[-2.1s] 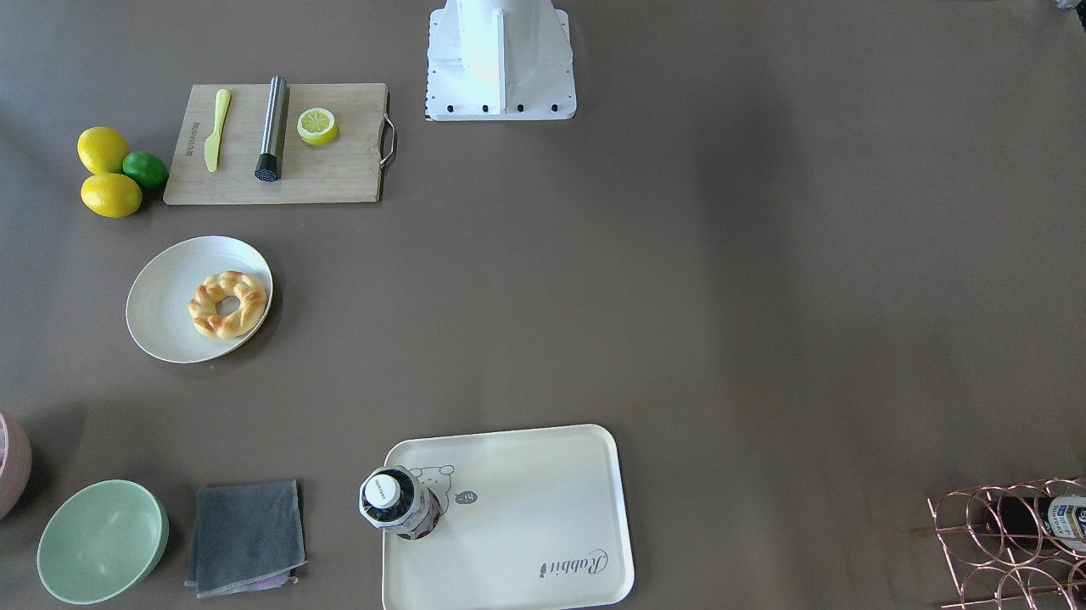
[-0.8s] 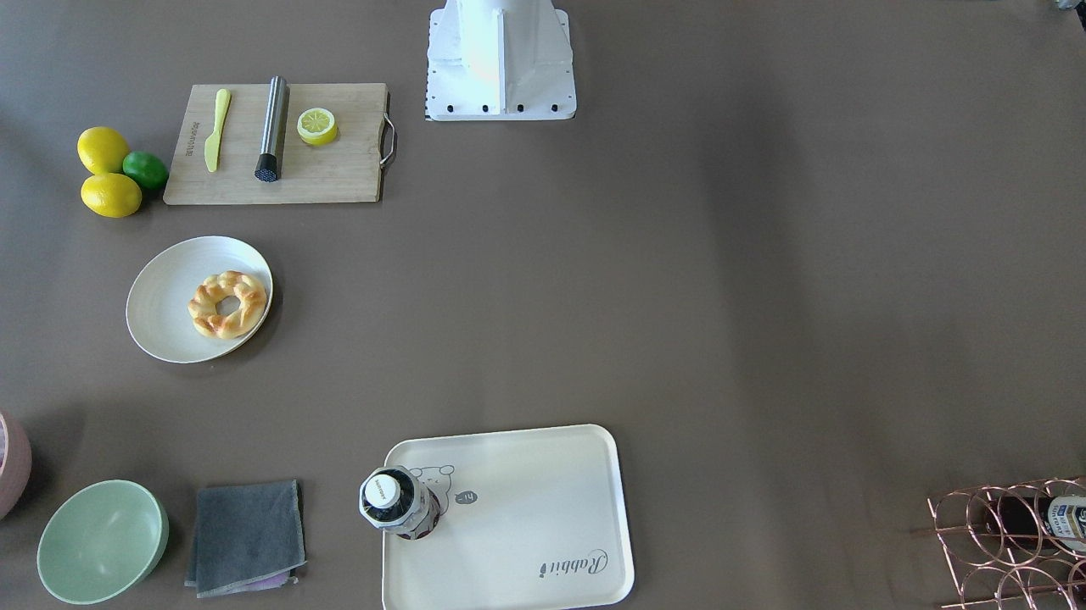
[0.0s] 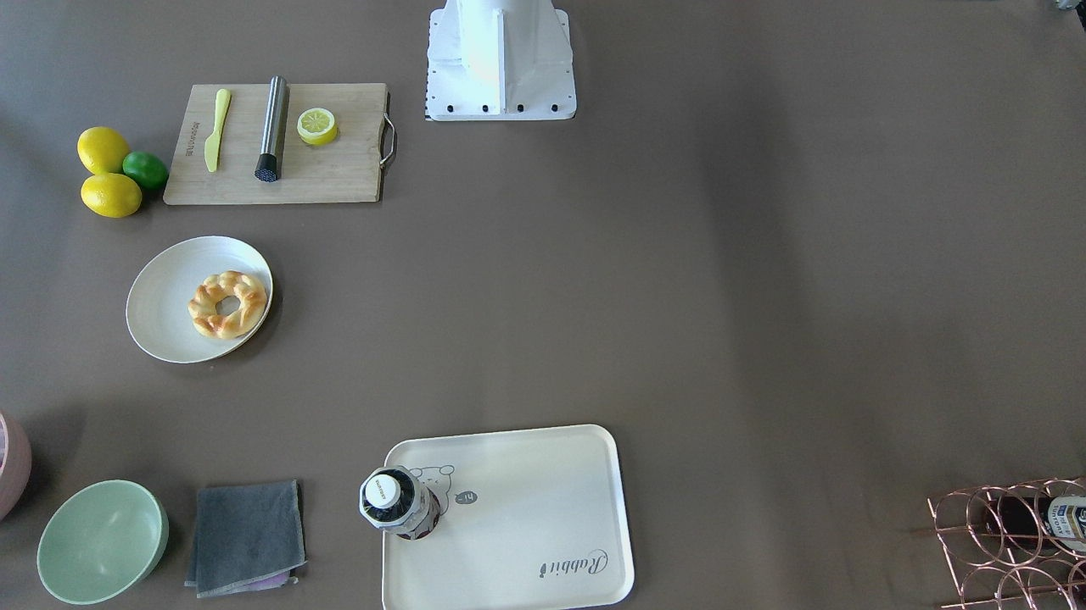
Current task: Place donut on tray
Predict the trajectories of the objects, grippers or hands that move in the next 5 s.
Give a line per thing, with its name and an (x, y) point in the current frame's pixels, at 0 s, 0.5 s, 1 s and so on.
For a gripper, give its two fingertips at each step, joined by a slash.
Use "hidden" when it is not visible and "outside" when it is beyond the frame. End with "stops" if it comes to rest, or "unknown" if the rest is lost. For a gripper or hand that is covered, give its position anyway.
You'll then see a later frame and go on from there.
white round plate: (200, 298) (200, 298) (200, 298) (200, 298) (200, 298) (200, 298) (200, 298) (200, 298) (207, 305) (286, 290) (388, 267)
golden braided donut: (227, 305) (227, 305) (227, 305) (227, 305) (227, 305) (227, 305) (227, 305) (227, 305) (233, 312) (312, 299) (413, 280)
robot's left gripper: outside outside outside outside outside outside outside outside outside outside outside/(1037, 175)
robot's right gripper: outside outside outside outside (50, 279)/outside (131, 300)/(73, 306) (146, 304)/(96, 308) (150, 307)/(115, 309) (145, 309)/(142, 309) (221, 300)/(218, 301) (328, 265)/(326, 265)

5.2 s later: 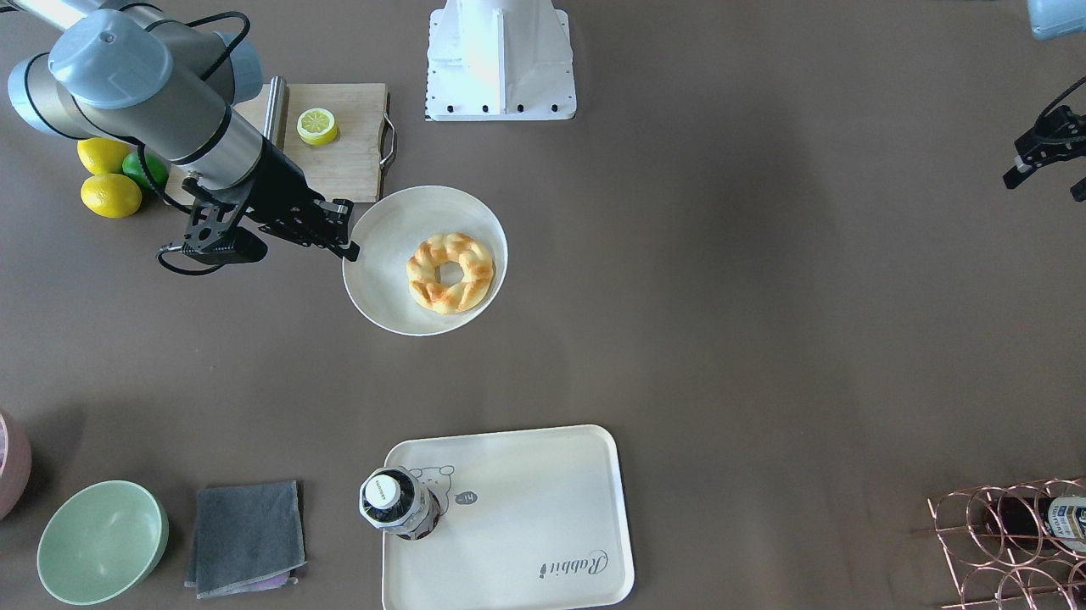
white round plate: (424, 259) (445, 254) (466, 248) (482, 243) (486, 239) (491, 235) (496, 230) (501, 227) (503, 229) (512, 279) (529, 375)
golden braided donut: (450, 273) (470, 267) (491, 261) (506, 256) (510, 251) (515, 247) (520, 242) (525, 240) (526, 243) (535, 291) (552, 384)
robot's left gripper: (1068, 198)/(1003, 187) (886, 204)/(828, 197) (709, 189)/(654, 190) (626, 205)/(569, 209) (617, 218)/(560, 223) (611, 219)/(559, 224) (597, 215)/(557, 221) (580, 216)/(567, 218) (574, 217)/(572, 217) (579, 232)/(578, 232) (603, 330)/(601, 330)
robot's right gripper: (352, 257)/(350, 257) (400, 241)/(398, 241) (409, 238)/(406, 238) (410, 239)/(408, 239) (414, 237)/(412, 237) (421, 228)/(418, 229) (425, 225)/(422, 225) (430, 222)/(427, 222) (432, 219)/(429, 220) (438, 217)/(404, 221) (383, 232)/(327, 233)

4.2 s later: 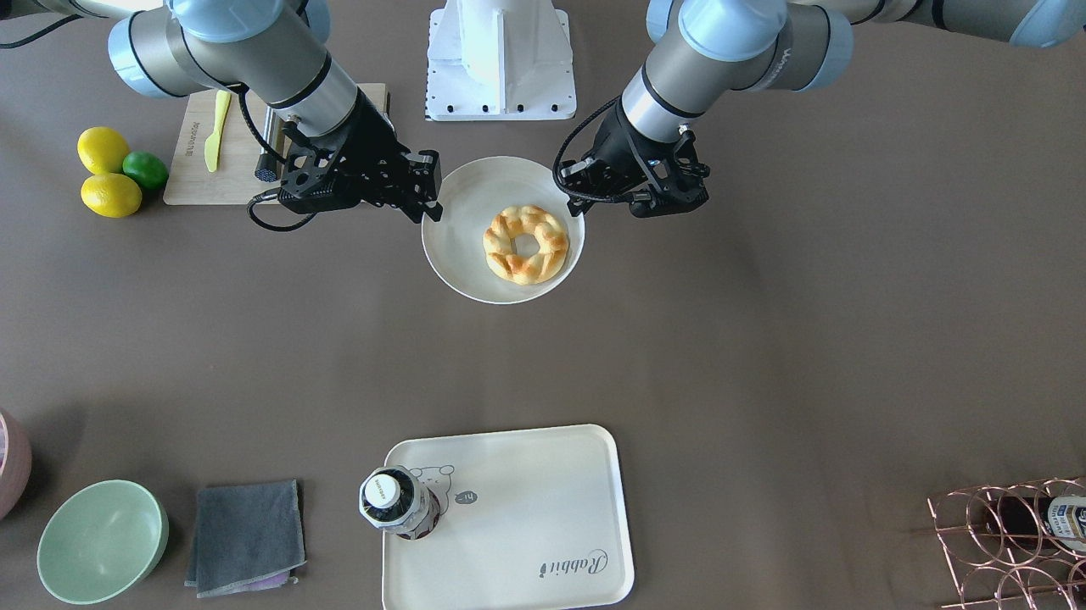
white round plate: (504, 230) (521, 327) (538, 424) (543, 483) (546, 523) stops
golden braided donut: (526, 244) (544, 337) (561, 431) (567, 487) (570, 524) stops
robot's left gripper: (574, 218)/(572, 218) (592, 278)/(591, 278) (604, 381)/(602, 381) (598, 453)/(597, 454) (601, 472)/(600, 473) (610, 453)/(574, 476) (669, 376)/(626, 394) (834, 301)/(781, 303) (1021, 262)/(957, 251) outside outside
robot's right gripper: (440, 217)/(421, 219) (420, 222)/(366, 225) (334, 231)/(277, 233) (232, 235)/(172, 240) (193, 237)/(132, 242) (181, 239)/(121, 244) (121, 250)/(58, 258) outside outside outside outside

